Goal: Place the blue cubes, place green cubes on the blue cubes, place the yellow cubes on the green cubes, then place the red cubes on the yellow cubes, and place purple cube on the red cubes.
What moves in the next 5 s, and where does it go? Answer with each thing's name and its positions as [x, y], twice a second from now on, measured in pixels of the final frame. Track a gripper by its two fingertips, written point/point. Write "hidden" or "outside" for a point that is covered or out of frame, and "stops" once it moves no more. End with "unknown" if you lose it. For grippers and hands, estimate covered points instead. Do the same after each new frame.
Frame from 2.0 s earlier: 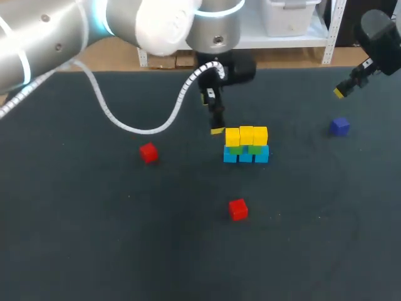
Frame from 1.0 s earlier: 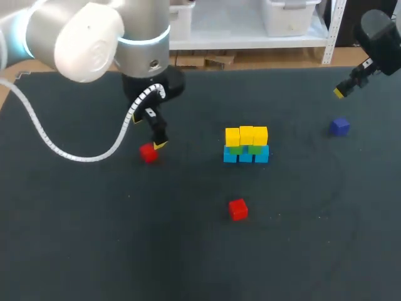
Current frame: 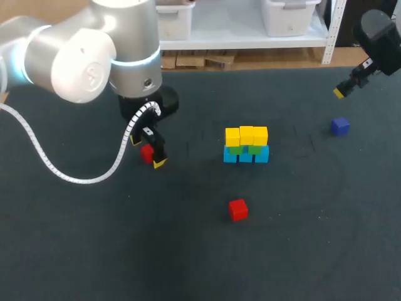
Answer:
red cube: [148, 153] [150, 155] [157, 141] [167, 116] [190, 114] [217, 117] [233, 120] [239, 123] [241, 126] stops
robot's left gripper: [137, 143]/[156, 164] [142, 148]/[155, 162] [151, 144]/[156, 151] [160, 105]/[163, 114] [194, 98]/[197, 109] [218, 104]/[218, 114] [230, 112]/[230, 121] [236, 114]/[236, 124] [238, 119]/[238, 128] stops

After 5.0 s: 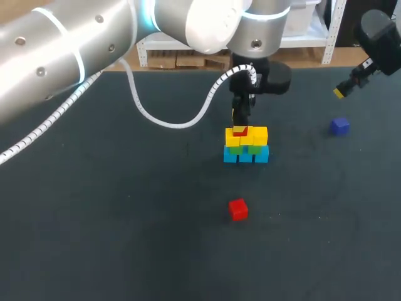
robot's left gripper: [238, 119]/[238, 128] [237, 120]/[238, 129] [237, 110]/[239, 135] [219, 91]/[228, 119] [191, 89]/[203, 119] [154, 90]/[173, 120] [103, 82]/[129, 109] [64, 77]/[99, 97] [55, 58]/[92, 77] [59, 40]/[96, 61] [59, 41]/[96, 61]

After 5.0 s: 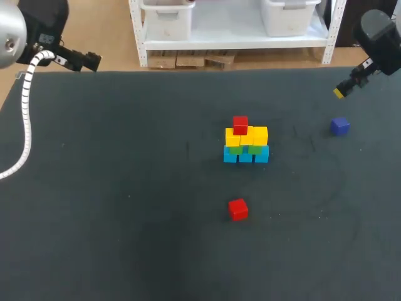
red cube: [238, 209] [238, 209] [238, 209] [238, 209] [238, 209] [238, 209] [238, 209] [238, 209] [239, 209] [241, 209] [264, 188]
robot's right gripper: [339, 94]/[365, 74] [332, 97]/[354, 71] [317, 127]/[323, 91] [300, 165]/[287, 125] [255, 201]/[238, 166] [252, 214]/[240, 183] [250, 219]/[238, 189] [247, 226]/[235, 195] [244, 224]/[237, 203] [243, 215]/[240, 204] [268, 194]/[266, 183]

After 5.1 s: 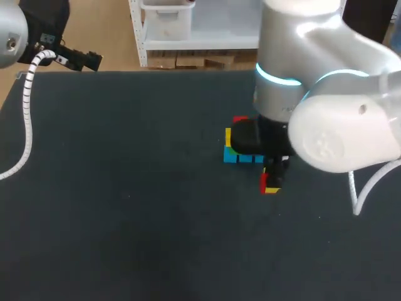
red cube: [269, 183] [274, 155] [271, 133] [264, 123] [261, 119] [258, 121] [256, 124] stops
robot's right gripper: [271, 190]/[270, 179] [279, 160]/[279, 148] [271, 139]/[271, 128] [267, 126]/[265, 116] [264, 124]/[262, 115] [260, 128]/[258, 119] [259, 131]/[257, 122] stops

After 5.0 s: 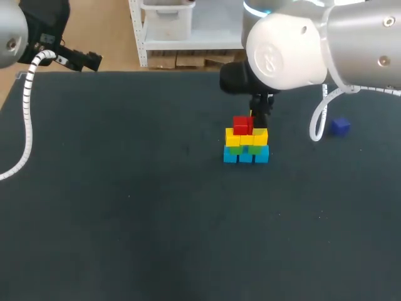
purple cube: [340, 126] [340, 126] [340, 126] [340, 126] [340, 126] [340, 126] [340, 126] [340, 126] [339, 122] [327, 104] [313, 83]
robot's right gripper: [258, 132]/[256, 122] [259, 137]/[256, 112] [290, 113]/[296, 87] [309, 114]/[325, 91] [326, 113]/[349, 98] [330, 124]/[354, 112] [329, 129]/[352, 118] [330, 131]/[349, 123] [335, 127]/[343, 123] [330, 103]/[335, 97] [311, 87]/[311, 77]

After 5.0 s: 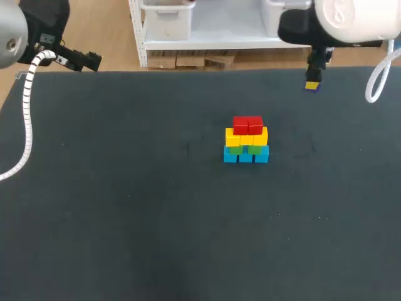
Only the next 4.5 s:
purple cube: [313, 83] [282, 87] [269, 98] [256, 109] [250, 117] [248, 122] [250, 119] stops
robot's right gripper: [311, 87]/[311, 77] [281, 91]/[279, 80] [261, 109]/[258, 99] [251, 115]/[249, 105] [249, 124]/[247, 115] [248, 126]/[246, 117] [250, 123]/[248, 114] [250, 123]/[248, 114] [250, 125]/[247, 113] [252, 127]/[249, 104]

